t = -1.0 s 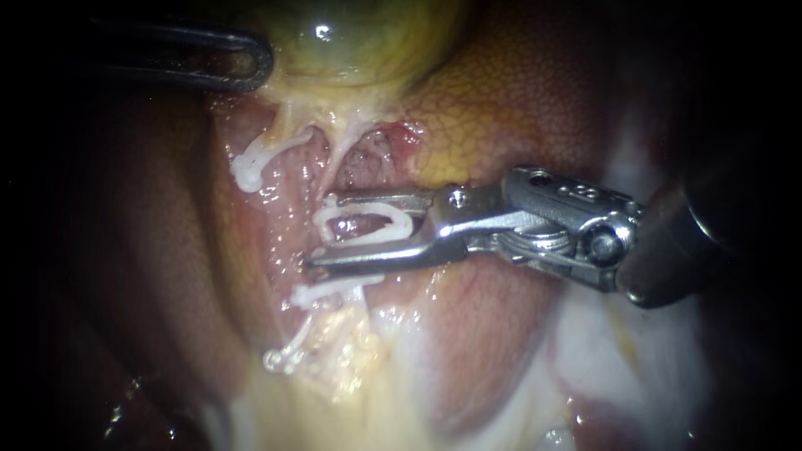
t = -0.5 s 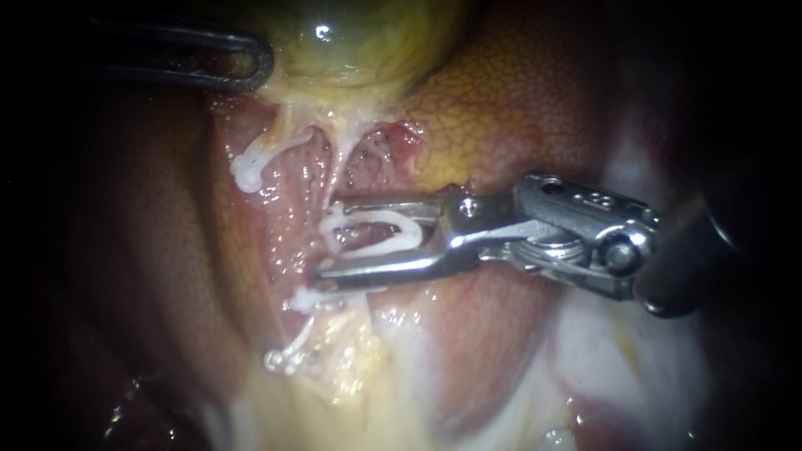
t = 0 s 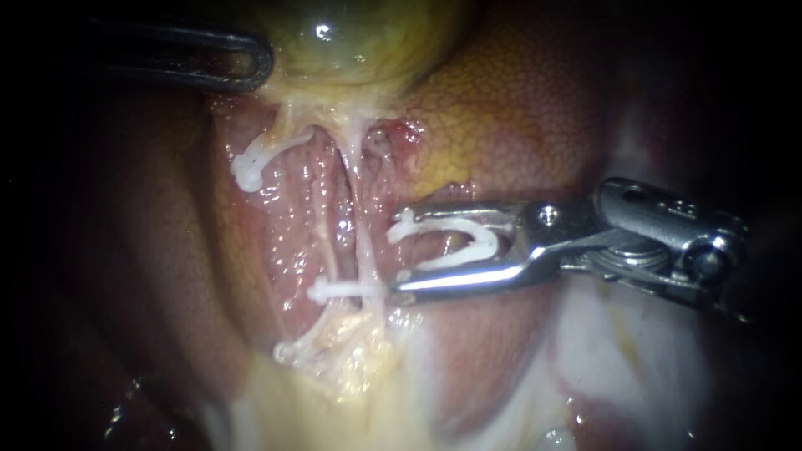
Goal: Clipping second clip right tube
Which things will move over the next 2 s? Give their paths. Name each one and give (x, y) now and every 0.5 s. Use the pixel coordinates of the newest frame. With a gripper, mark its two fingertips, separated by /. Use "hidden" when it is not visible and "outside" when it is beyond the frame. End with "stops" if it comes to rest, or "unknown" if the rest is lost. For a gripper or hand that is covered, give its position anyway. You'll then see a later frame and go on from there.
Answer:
white surgical clip: (446, 244) (431, 243) (394, 249) (368, 273) (358, 277)
right gripper: (397, 214)/(390, 288) (387, 217)/(382, 284) (350, 222)/(347, 292) (318, 248)/(325, 322) (302, 260)/(311, 323)

